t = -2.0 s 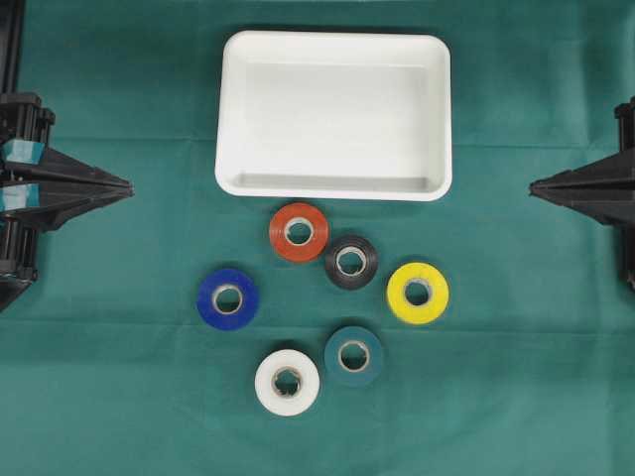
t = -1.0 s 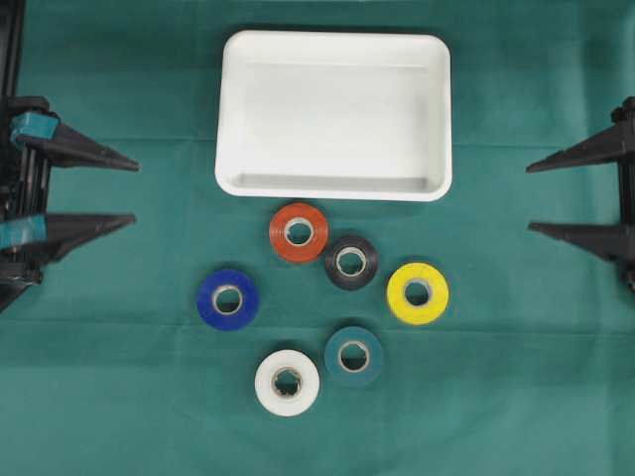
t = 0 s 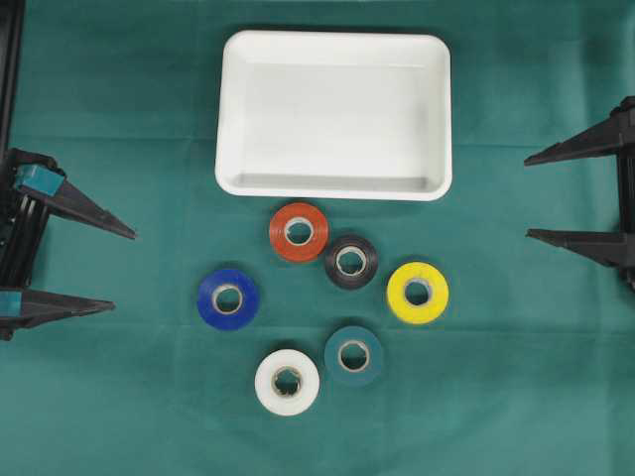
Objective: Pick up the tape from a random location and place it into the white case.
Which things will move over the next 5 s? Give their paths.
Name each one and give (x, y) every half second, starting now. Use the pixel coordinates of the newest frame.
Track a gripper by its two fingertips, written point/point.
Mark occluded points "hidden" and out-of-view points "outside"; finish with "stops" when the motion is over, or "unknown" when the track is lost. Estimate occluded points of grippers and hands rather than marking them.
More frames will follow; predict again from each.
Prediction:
robot's left gripper: (137, 228)/(107, 319) (169, 237)/(142, 327) (266, 262)/(242, 352) (364, 284)/(342, 377) (384, 280)/(369, 366) (374, 290)/(363, 371) (372, 291)/(362, 372) (372, 291)/(363, 371) (373, 293)/(364, 372) (364, 298)/(355, 371) (363, 307)/(354, 375)
robot's right gripper: (538, 242)/(530, 154) (537, 242)/(529, 154) (530, 244)/(521, 156) (526, 245)/(518, 158) (525, 245)/(517, 159) (524, 246)/(516, 160) (522, 247)/(514, 161) (522, 247)/(514, 162) (521, 248)/(513, 163) (514, 250)/(506, 166) (508, 252)/(500, 169)

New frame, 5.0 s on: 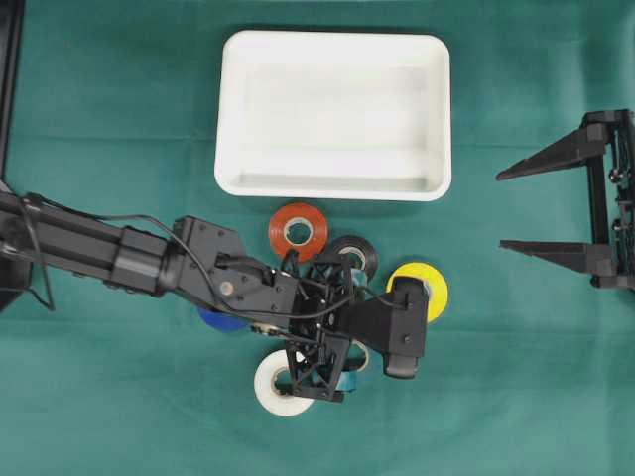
teal tape roll: (353, 356) (353, 356) (353, 356) (349, 355) (341, 358) (342, 367) (339, 369) stops
robot's left gripper: (363, 307)/(354, 375) (362, 305)/(355, 370) (361, 306)/(355, 369) (353, 333)/(352, 346) (347, 336)/(345, 350) (348, 334)/(346, 350) (349, 331)/(347, 348) (350, 327)/(347, 346) stops

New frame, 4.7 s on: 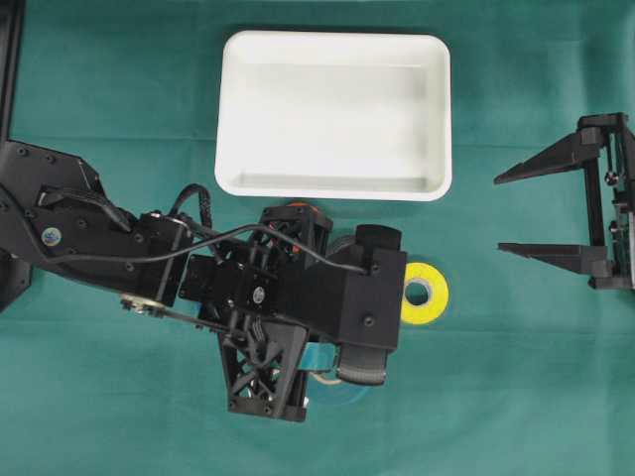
teal tape roll: (335, 368) (335, 368) (339, 347) (349, 266) (343, 151) (332, 74) (332, 64) (336, 70) (336, 70) (335, 73) (333, 81)
robot's left gripper: (347, 325)/(344, 344) (347, 325)/(344, 344) (348, 321)/(345, 340) (359, 228)/(359, 246) (346, 103)/(351, 118) (325, 27)/(331, 42) (327, 28)/(333, 42) (335, 36)/(341, 50) (335, 37)/(341, 51) (334, 38)/(340, 52) (330, 46)/(336, 59)

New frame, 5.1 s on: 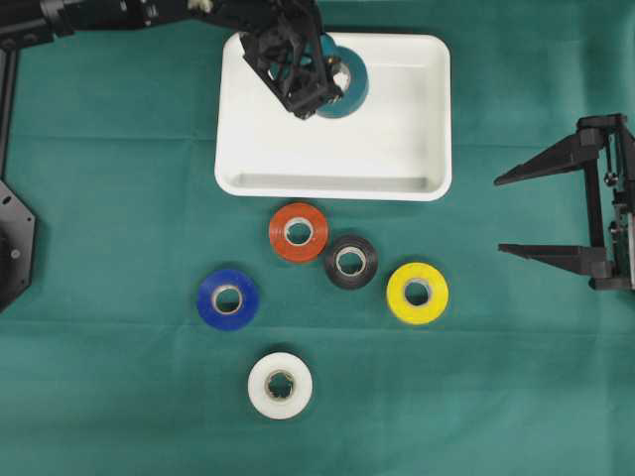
teal tape roll: (332, 82) (335, 114) (334, 121) (333, 127) (331, 133) stops
robot's left gripper: (330, 51)/(336, 65) (333, 86)/(338, 98) (330, 94)/(336, 106) (329, 99)/(334, 110) (317, 79)/(341, 129) (312, 73)/(337, 122) (331, 46)/(355, 102) (346, 113)/(360, 175) (347, 172)/(352, 239) (291, 151)/(295, 225) (181, 136)/(180, 217)

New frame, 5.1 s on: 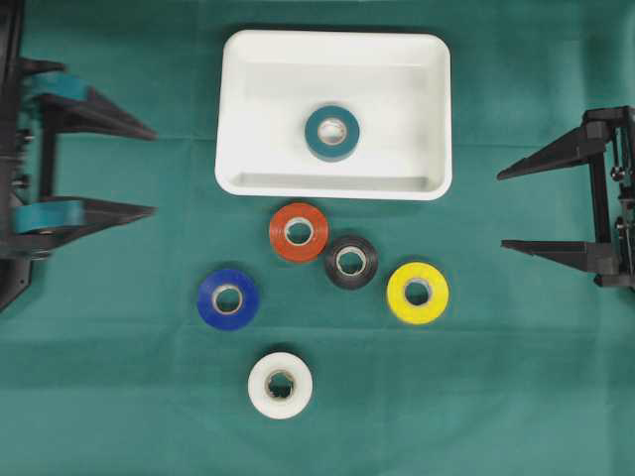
robot's left gripper: (160, 133)/(159, 215) (112, 153)/(110, 229) (107, 158)/(104, 233) stops
robot's right gripper: (508, 251)/(500, 169) (508, 251)/(500, 169) (507, 252)/(500, 169) (507, 252)/(500, 170) (501, 254)/(493, 171) (431, 257)/(424, 175) (351, 261)/(347, 180) (354, 266)/(353, 189) (361, 293)/(361, 221) stops

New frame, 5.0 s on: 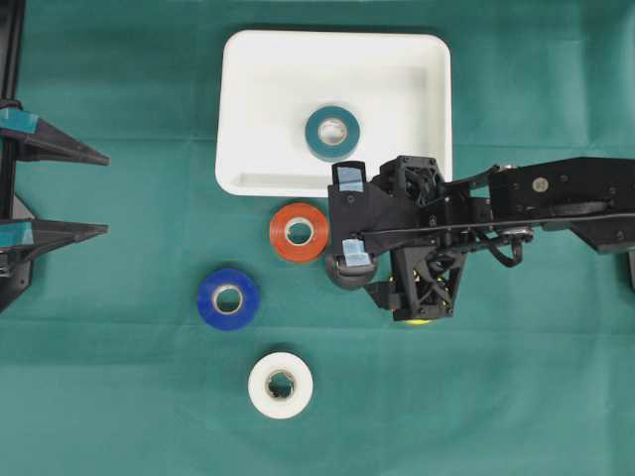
robot's right gripper: (365, 294)/(366, 223) (365, 294)/(366, 223) (359, 300)/(360, 232) (354, 306)/(355, 243) (347, 310)/(348, 248) (349, 310)/(349, 258) (349, 293)/(349, 272) (349, 293)/(349, 272) (347, 283)/(348, 260) (355, 266)/(355, 240) (372, 249)/(373, 221)

